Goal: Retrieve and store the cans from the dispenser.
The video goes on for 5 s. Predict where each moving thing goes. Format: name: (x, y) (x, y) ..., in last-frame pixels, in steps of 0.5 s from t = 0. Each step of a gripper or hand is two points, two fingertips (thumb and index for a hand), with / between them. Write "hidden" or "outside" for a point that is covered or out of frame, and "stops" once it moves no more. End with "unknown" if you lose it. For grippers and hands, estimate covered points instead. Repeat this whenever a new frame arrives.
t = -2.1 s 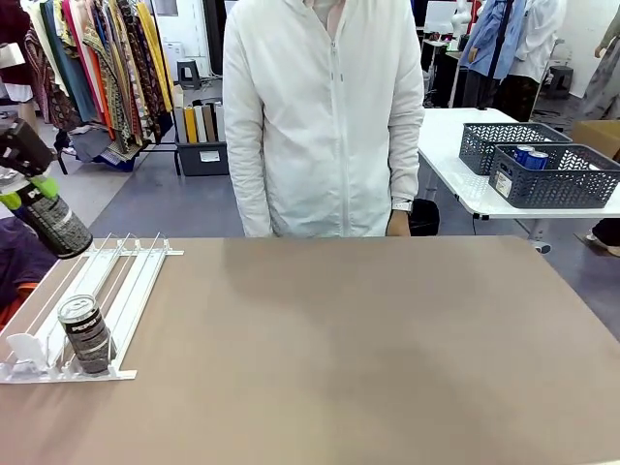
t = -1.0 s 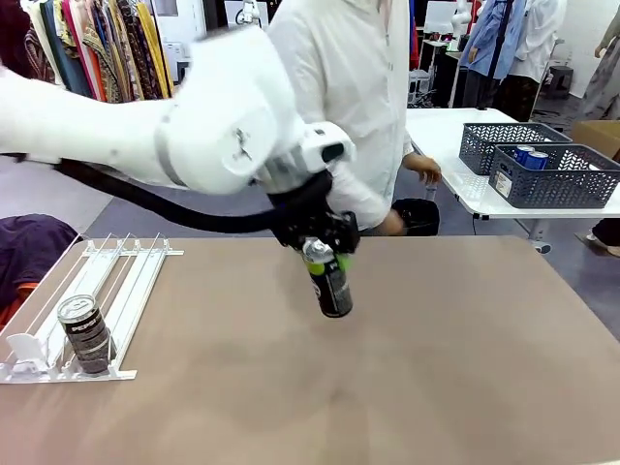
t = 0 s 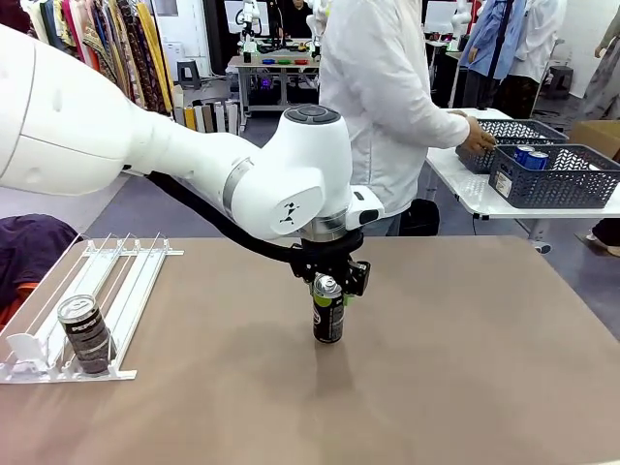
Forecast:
black Pepsi can: (327, 309) (326, 311) (326, 311) (326, 311) (326, 311) (326, 311) (326, 311) (326, 311) (326, 311) (326, 311) (444, 233)
dark gray plastic basket: (511, 145) (561, 95) (561, 128) (510, 253) (516, 297) stops
human hand on the left: (487, 134)/(497, 143) (510, 101)/(521, 106) (477, 111)/(499, 134) (435, 198)/(437, 221) (435, 231)/(432, 257) (340, 235)/(332, 247) (316, 243)/(307, 253) (317, 242)/(309, 252) (342, 217)/(337, 224) (338, 295)/(322, 313) (451, 214)/(454, 199)
human hand on the right: (465, 114)/(475, 121) (491, 89)/(501, 94) (504, 97)/(517, 100) (480, 188)/(504, 199) (484, 222)/(512, 232) (419, 229)/(429, 235) (429, 233)/(435, 243) (418, 236)/(424, 246) (413, 236)/(418, 246) (393, 235)/(399, 246) (395, 232)/(401, 241)
robot's left gripper: (347, 302)/(318, 292) (356, 295)/(313, 281) (353, 255)/(306, 247) (279, 177)/(239, 192) (98, 145)/(82, 185) outside outside outside (7, 194)/outside (56, 254)/(4, 266) (70, 273)/(14, 276)

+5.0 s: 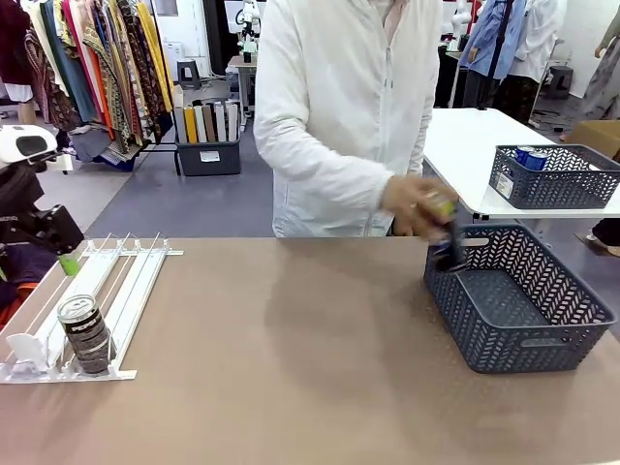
black Pepsi can: (444, 233) (481, 252) (504, 264) stops
black Pepsi can: (87, 334) (87, 334) (87, 334) (87, 334) (88, 334) (87, 329) (82, 316) (72, 296) (60, 272) (47, 247) (107, 237)
human hand on the left: (451, 214)/(454, 199) (496, 225)/(493, 231) (480, 233)/(473, 251) (373, 237)/(366, 250) (312, 239)/(305, 249) (314, 239)/(307, 248) (308, 239)/(301, 249) outside outside outside outside
human hand on the right: (395, 232)/(401, 241) (400, 232)/(407, 238) (405, 233)/(412, 237) (409, 234)/(416, 241) (414, 234)/(421, 243) (417, 234)/(423, 243) (415, 236)/(421, 245) (406, 238)/(412, 247) (392, 240)/(398, 249) (379, 242)/(385, 251) (385, 241)/(391, 251)
robot's left gripper: (70, 273)/(14, 276) (86, 288)/(32, 291) (104, 321)/(53, 323) (115, 320)/(66, 322) (113, 321)/(65, 323) (103, 325)/(70, 326) (101, 322)/(67, 322) (81, 254)/(45, 253) (50, 218)/(17, 224) (47, 225)/(15, 233) (114, 210)/(88, 221)

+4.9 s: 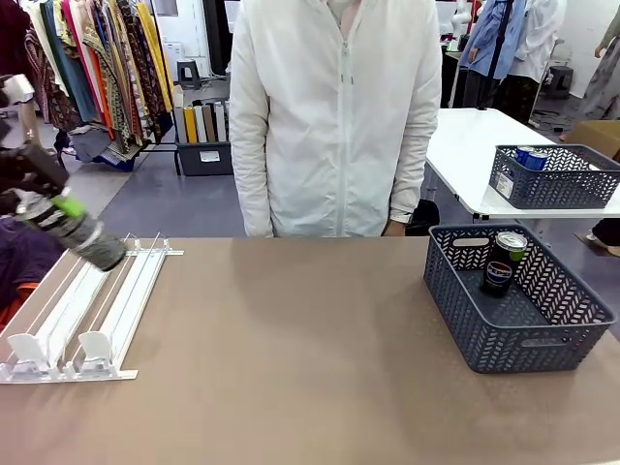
black Pepsi can: (73, 232) (243, 257) (299, 300) (303, 295) (305, 297) (303, 304) (303, 304) (303, 304) (345, 295) (448, 272) (469, 272)
human hand on the left: outside outside outside outside outside outside outside outside (352, 283)/(334, 298) (463, 251)/(451, 272) (475, 242)/(467, 263)
human hand on the right: (383, 241)/(389, 251) (392, 241)/(399, 251) (395, 241)/(402, 251) (395, 241)/(402, 251) (395, 241)/(402, 251) (395, 241)/(402, 251) (395, 241)/(402, 251) (394, 239)/(401, 249) (395, 237)/(402, 246) (398, 232)/(405, 240) (412, 228)/(418, 237)
robot's left gripper: (84, 213)/(57, 224) (257, 245)/(230, 249) (316, 296)/(288, 286) (323, 291)/(296, 281) (322, 292)/(294, 283) (331, 288)/(289, 276) (326, 256)/(282, 248) (231, 182)/(192, 201) (83, 176)/(69, 219) (58, 185)/(54, 231) (64, 183)/(58, 228)

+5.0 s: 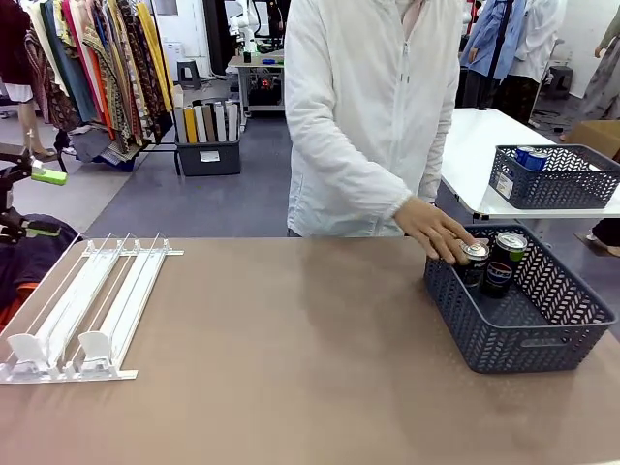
black Pepsi can: (504, 264) (504, 264) (504, 264) (504, 264) (495, 251) (472, 219) (480, 155) (488, 106) (488, 139) (491, 145) (491, 145)
black Pepsi can: (469, 272) (469, 272) (469, 272) (469, 272) (463, 260) (448, 229) (475, 164) (501, 114) (503, 145) (505, 151) (506, 151)
dark gray plastic basket: (516, 297) (516, 297) (516, 297) (516, 297) (507, 283) (484, 248) (501, 172) (517, 110) (512, 142) (513, 148) (513, 148)
human hand on the left: (475, 242)/(467, 263) (399, 241)/(392, 256) (323, 240)/(316, 250) (358, 218)/(352, 227) (428, 219)/(420, 246) (432, 223)/(424, 240) (476, 163)/(469, 178) (515, 110)/(511, 125) (509, 140)/(502, 154) (457, 175)/(449, 186) outside
human hand on the right: (412, 228)/(418, 237) (417, 232)/(422, 241) (421, 236)/(427, 245) (431, 221)/(444, 228) (491, 210)/(517, 218) (454, 188)/(466, 186) (453, 135)/(463, 132) (458, 93)/(466, 92) outside outside outside

